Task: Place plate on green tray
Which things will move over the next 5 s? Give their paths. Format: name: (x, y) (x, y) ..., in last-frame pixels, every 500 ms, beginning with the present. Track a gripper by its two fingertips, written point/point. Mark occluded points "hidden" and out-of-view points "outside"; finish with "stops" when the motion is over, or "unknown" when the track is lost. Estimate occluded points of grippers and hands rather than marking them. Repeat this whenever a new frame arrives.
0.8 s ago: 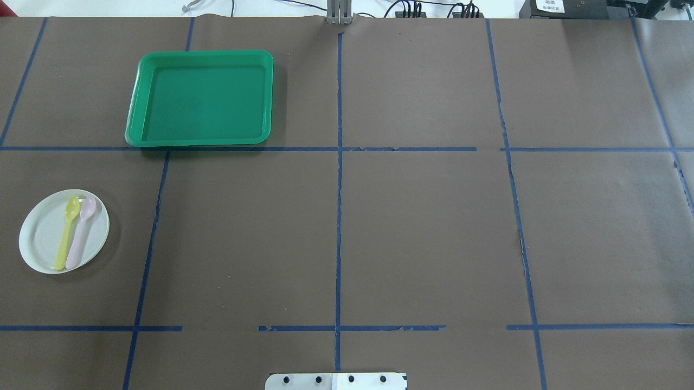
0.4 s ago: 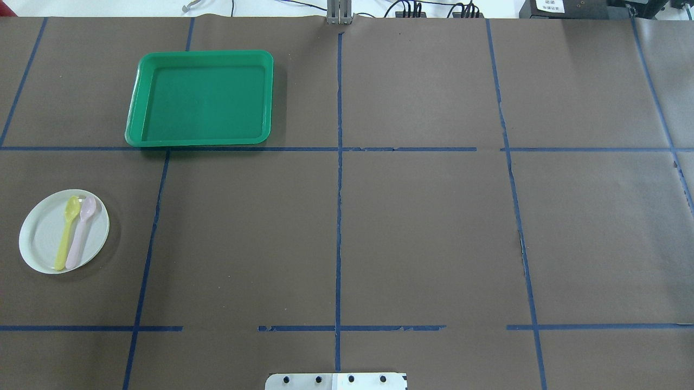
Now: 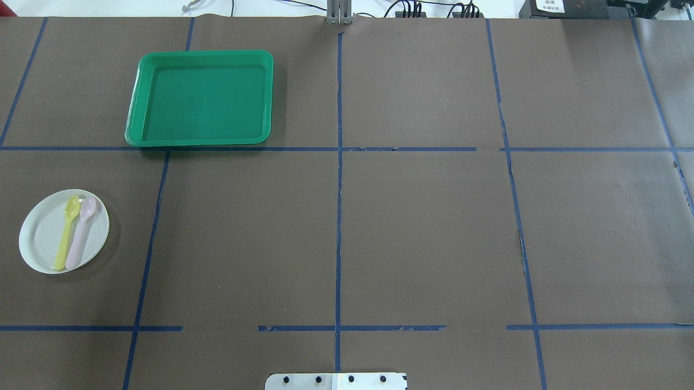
white plate: (64, 232) (64, 232) (64, 232) (64, 232) (66, 232) (78, 229) (100, 195) (144, 144) (183, 106) (202, 99) (207, 101)
yellow plastic spoon: (67, 231) (67, 231) (67, 231) (67, 231) (68, 230) (76, 226) (98, 193) (140, 144) (178, 107) (197, 100) (201, 101)
pink plastic spoon: (81, 231) (81, 231) (81, 231) (81, 231) (83, 230) (95, 225) (117, 192) (159, 141) (196, 104) (214, 97) (218, 98)
robot's left gripper: outside outside outside/(20, 205) (9, 215)/(44, 217) (31, 219)/(45, 220) (44, 224)/(45, 224) (60, 192)/(61, 192) (121, 127)/(121, 127) (161, 91)/(161, 91) (169, 96)/(170, 96) (155, 93)/(174, 91)

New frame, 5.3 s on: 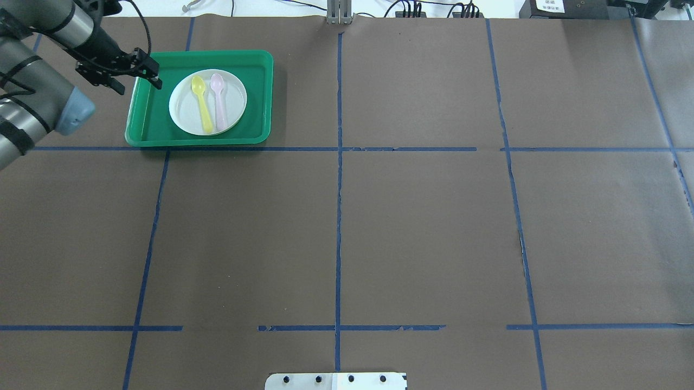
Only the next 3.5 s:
robot's left gripper: (129, 92)/(160, 87) (24, 97)/(66, 97) outside outside outside outside stops

